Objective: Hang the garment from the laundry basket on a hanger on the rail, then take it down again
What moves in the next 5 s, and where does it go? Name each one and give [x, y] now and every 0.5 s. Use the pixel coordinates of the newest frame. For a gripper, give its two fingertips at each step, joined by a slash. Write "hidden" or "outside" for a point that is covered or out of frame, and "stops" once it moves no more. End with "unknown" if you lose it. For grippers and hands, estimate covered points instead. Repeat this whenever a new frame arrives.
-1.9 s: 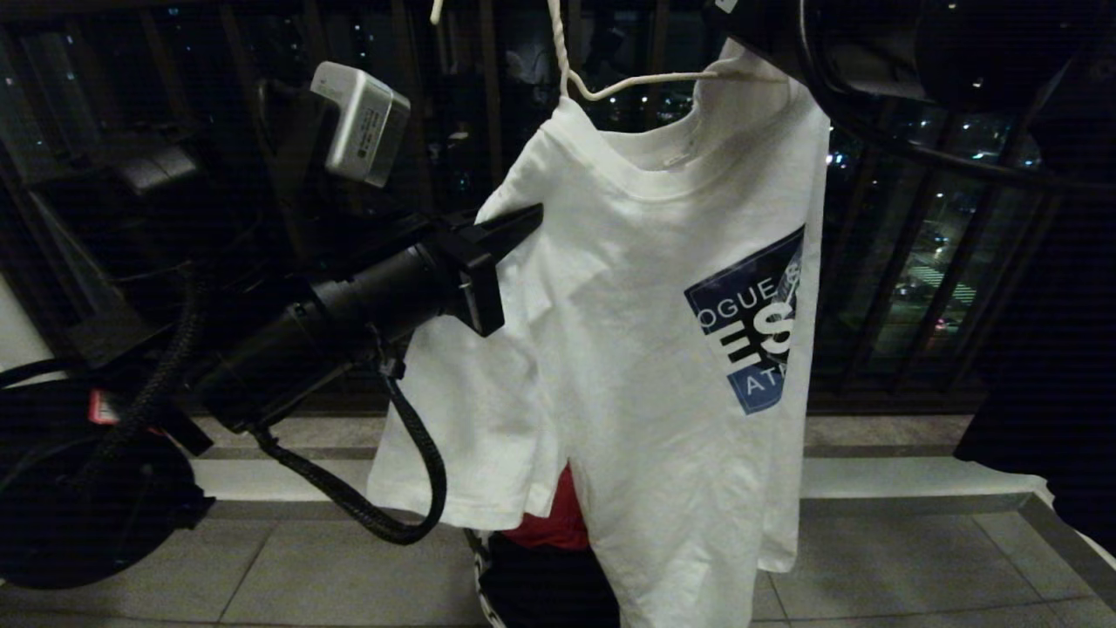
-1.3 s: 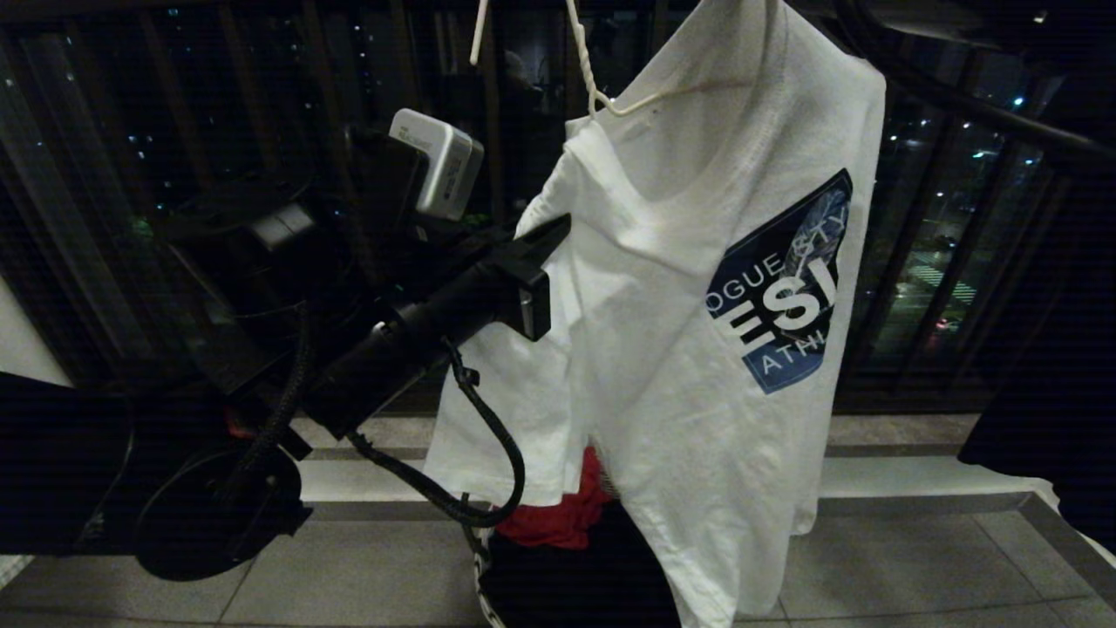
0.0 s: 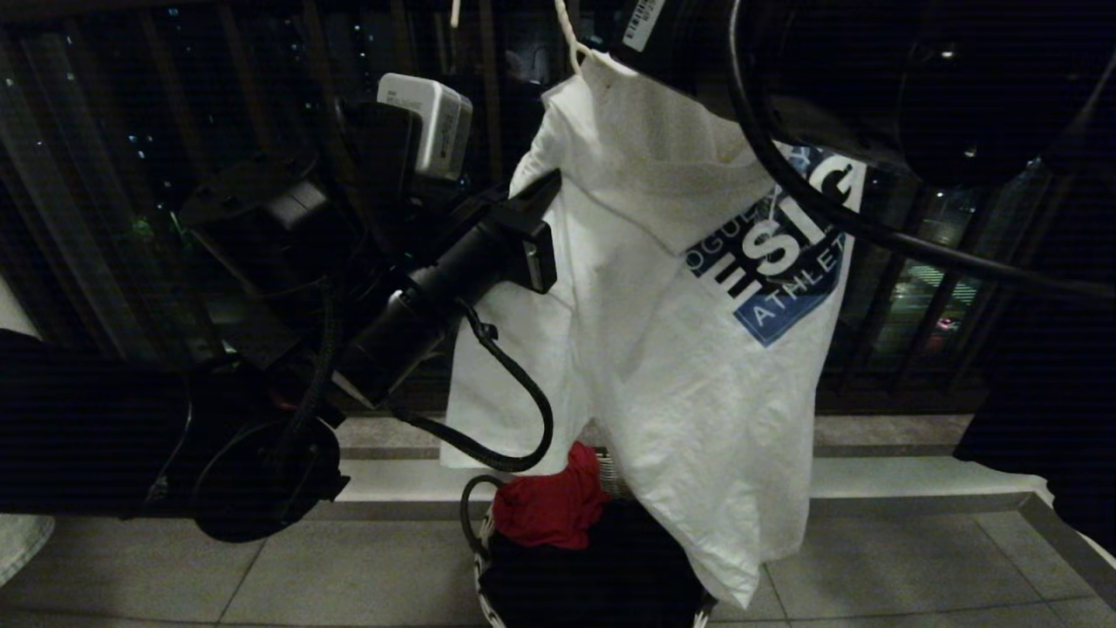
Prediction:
white printed T-shirt: [668, 304] [649, 281] [642, 275] [653, 295] [663, 316] [664, 318] [627, 311] [619, 279] [609, 253] [597, 230] [601, 238]
cream wire hanger: [631, 112] [614, 94] [607, 90] [616, 106] [624, 122] [624, 118] [602, 106] [592, 88] [584, 69] [574, 50] [592, 70]
robot's left gripper: [549, 168]/[557, 170] [528, 152]/[537, 154] [527, 149]/[536, 151] [542, 168]/[551, 169] [554, 182]/[562, 184] [551, 176]/[559, 178] [544, 164]/[552, 166] [533, 153]/[541, 154] [514, 138]/[522, 140] [506, 125]/[514, 125] [525, 144]/[533, 145]
robot's right gripper: [666, 47]/[668, 48] [689, 67]/[691, 68] [596, 124]/[599, 124] [594, 70]/[597, 71] [553, 59]/[556, 60] [538, 60]/[565, 67] [527, 70]/[633, 94] [579, 88]/[715, 112] [751, 129]/[849, 138] [901, 123]/[904, 123] [934, 114]/[937, 114]

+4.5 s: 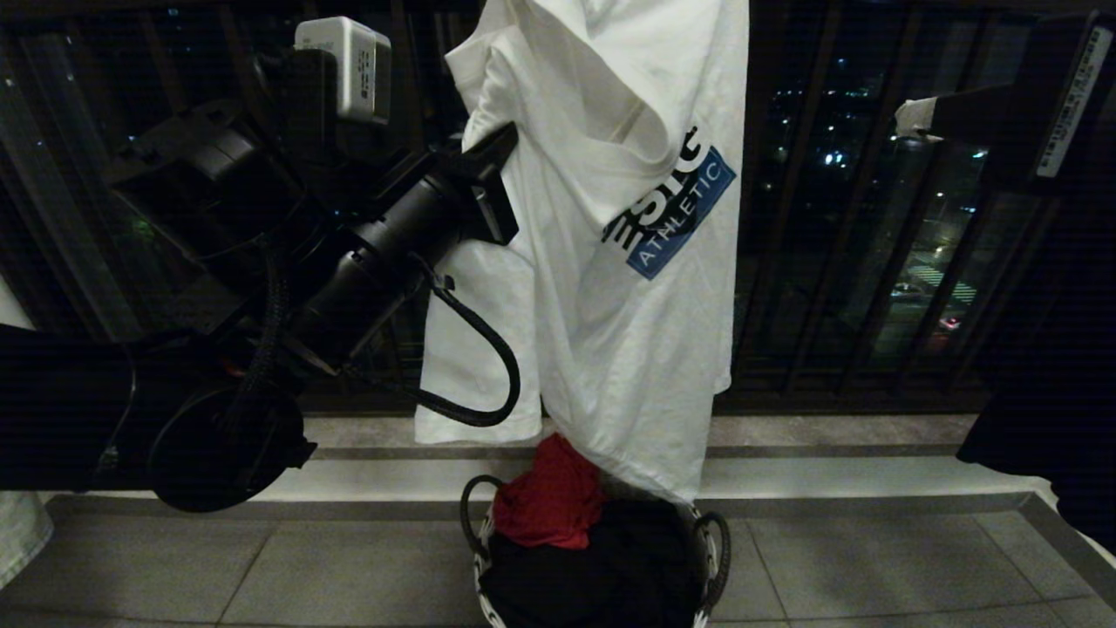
white printed T-shirt: [596, 229] [601, 238] [622, 258] [605, 248] [600, 252] [610, 262] [600, 250] [605, 274] [616, 313] [600, 306] [577, 281]
cream wire hanger: [574, 49] [593, 72] [595, 59] [585, 47] [582, 41] [584, 40] [579, 36] [575, 41] [573, 49] [569, 55] [564, 51]
robot's left gripper: [506, 125]/[514, 125] [526, 146]/[533, 147] [523, 140]/[531, 140] [517, 129]/[525, 130] [513, 122]/[521, 123] [513, 123]/[521, 123] [511, 121]/[519, 122] [509, 119]/[517, 120] [513, 127]/[521, 127] stops
robot's right gripper: [901, 123]/[904, 123] [938, 114]/[941, 114] [799, 116]/[852, 119] [645, 114]/[768, 97] [613, 70]/[750, 46] [637, 15]/outside outside outside [540, 10]/[544, 11] [552, 9]/[556, 9] outside

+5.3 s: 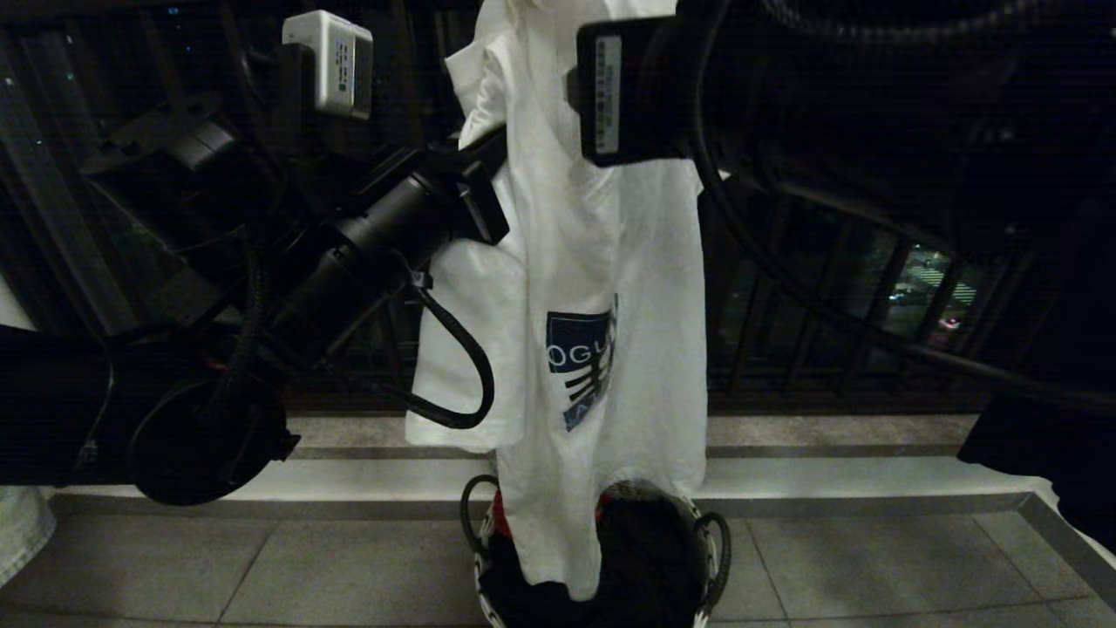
white printed T-shirt: [574, 277] [574, 271] [582, 281] [600, 336] [600, 370] [576, 383] [555, 394] [539, 406] [536, 424] [556, 438] [576, 446]
cream wire hanger: [560, 42] [567, 63] [574, 124] [568, 177] [561, 202] [547, 206] [536, 218] [528, 234] [538, 254] [558, 279] [576, 299]
robot's left gripper: [508, 125]/[515, 125] [508, 143]/[515, 144] [517, 195]/[523, 197] [491, 257]/[493, 261] [477, 277]/[478, 281] [457, 262]/[458, 266] [447, 268]/[447, 273] [443, 301]/[441, 306] [453, 310]/[451, 316] [461, 309]/[459, 314] [468, 304]/[466, 309]
robot's right gripper: [574, 78]/[672, 68] [697, 106]/[814, 84] [854, 75]/[857, 74] [820, 102]/[822, 100] [720, 95]/[790, 36] [621, 204]/[713, 96] [583, 283]/[667, 152] [603, 330]/[666, 196] [602, 382]/[652, 239] [618, 372]/[637, 299] [628, 341]/[630, 334]

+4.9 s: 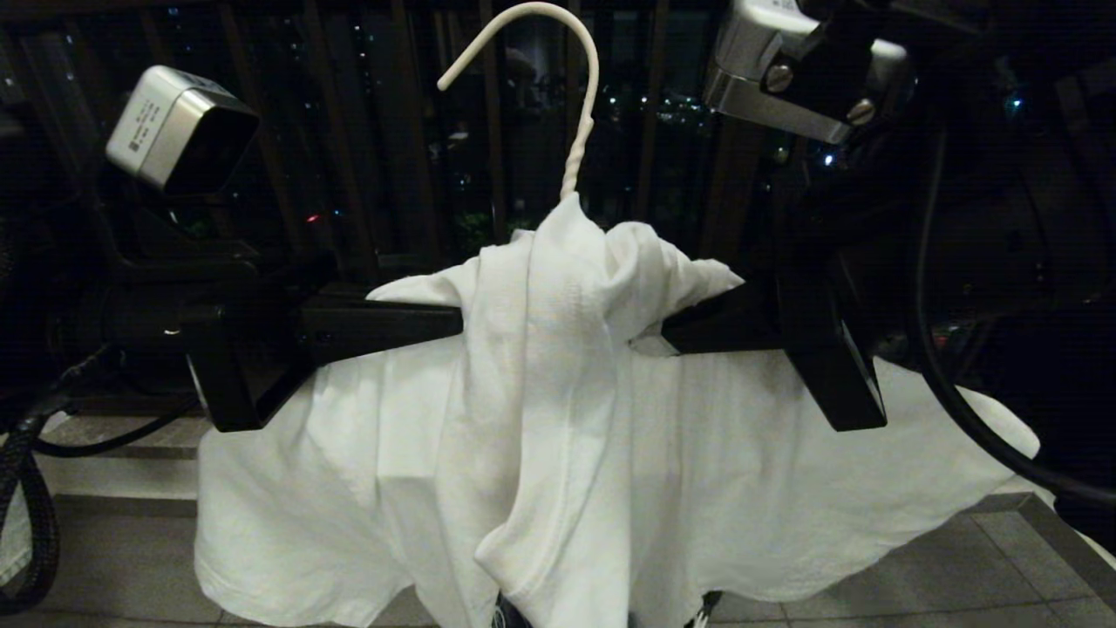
white printed T-shirt: [575, 447] [577, 443] [591, 445] [568, 425] [564, 398] [593, 387] [685, 409] [712, 441] [715, 437] [728, 442] [732, 464]
cream wire hanger: [575, 300] [577, 295] [574, 305] [575, 281] [588, 253] [631, 248] [715, 282] [738, 322] [750, 319] [775, 330] [799, 354]
robot's left gripper: [468, 305]/[466, 310] [468, 297]/[467, 301] [466, 274]/[463, 300] [429, 224]/[436, 248] [370, 109]/[391, 53] [365, 75]/[369, 59] [379, 184]/[380, 182] [431, 208]/[432, 207] [466, 237]/[467, 236] [479, 264]/[481, 263] [500, 273]/[502, 271]
robot's right gripper: [628, 341]/[630, 334] [628, 337]/[629, 330] [630, 341]/[631, 334] [636, 319]/[637, 313] [644, 273]/[645, 268] [675, 249]/[677, 245] [759, 300]/[761, 297] [767, 337]/[769, 334] [778, 329]/[780, 326] [812, 343]/[814, 339] [837, 369]/[838, 364]

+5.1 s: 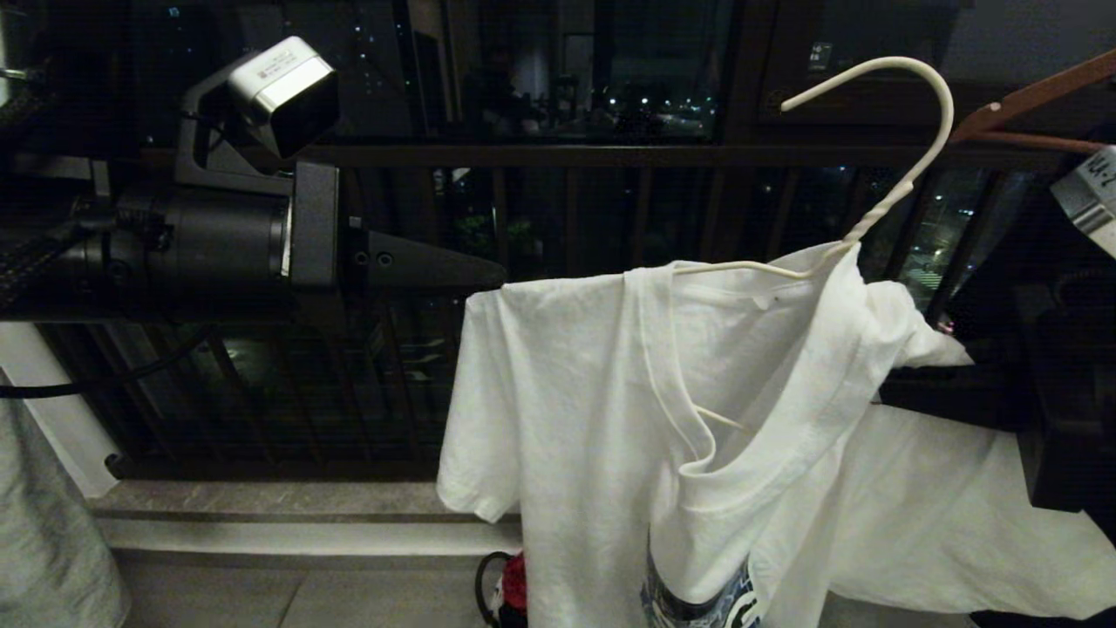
white printed T-shirt: [732, 467] [732, 487] [785, 512] [784, 520] [772, 515] [719, 482] [666, 449] [656, 425] [652, 401] [637, 393] [649, 396]
cream wire hanger: [802, 358] [804, 395] [857, 448] [863, 457] [854, 452] [775, 390] [696, 328] [680, 292] [673, 258] [663, 254] [663, 260]
robot's left gripper: [502, 274]/[504, 272] [535, 301]/[537, 299] [619, 419]/[622, 419] [632, 440]/[636, 441] [640, 455]/[645, 458] [544, 333]/[547, 334] [452, 241]/[452, 239] [399, 161]/[400, 158] [389, 156]/[390, 152] [360, 133]/[360, 129] [332, 111]/[331, 106]
robot's right gripper: [839, 373]/[839, 368] [845, 416]/[845, 409] [899, 476]/[898, 469] [904, 486]/[903, 478] [890, 480]/[889, 472] [787, 423]/[788, 415] [732, 352]/[736, 345] [734, 305]/[739, 299] [713, 278]/[718, 272] [710, 264]/[715, 259] [702, 273]/[707, 268]

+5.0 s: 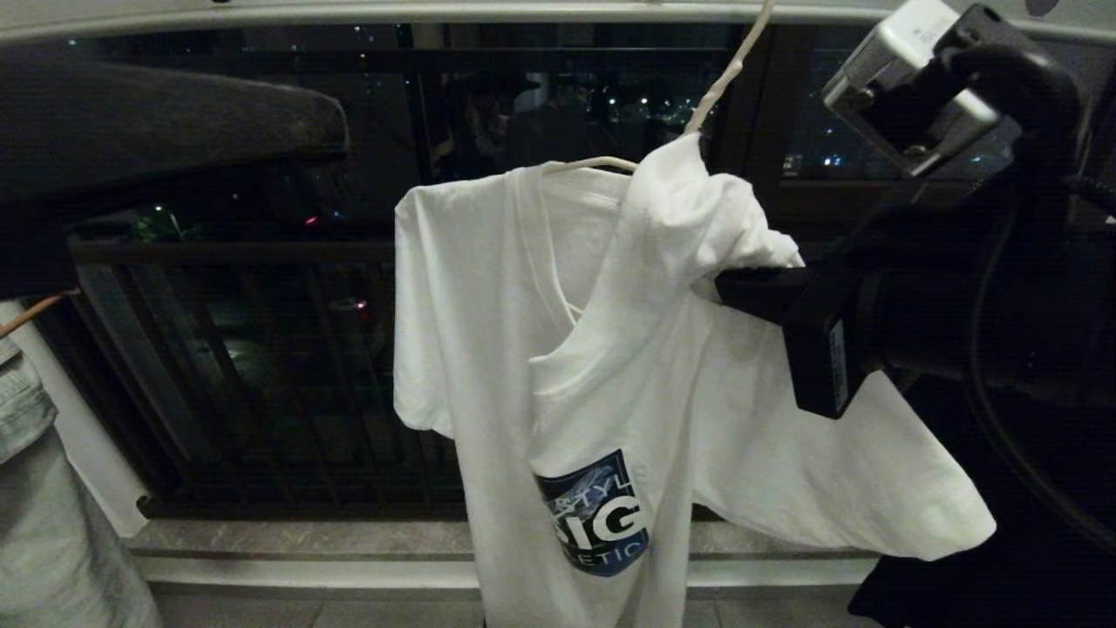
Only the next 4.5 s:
white printed T-shirt: [649, 396] [622, 404] [632, 411] [671, 420] [679, 428] [697, 442] [716, 465] [705, 479] [676, 481] [686, 483]
cream wire hanger: [663, 260] [628, 271] [630, 283] [650, 295] [658, 302] [671, 320] [684, 351] [673, 371] [647, 377] [654, 380]
robot's left gripper: [332, 111]/[331, 106] [306, 94]/[304, 88] [304, 91]/[302, 85] [349, 121]/[349, 116] [433, 191]/[434, 189] [438, 200]/[441, 198] [430, 191]/[432, 189] [418, 181]/[419, 179] [405, 172]/[407, 169] [383, 157]/[384, 154]
robot's right gripper: [702, 273]/[707, 268] [668, 282]/[673, 277] [655, 301]/[689, 267] [714, 332]/[785, 249] [879, 268]/[929, 197] [933, 254]/[934, 252] [949, 265]/[950, 263] [977, 266]/[978, 264] [977, 294]/[979, 292] [1036, 404]/[1037, 402]

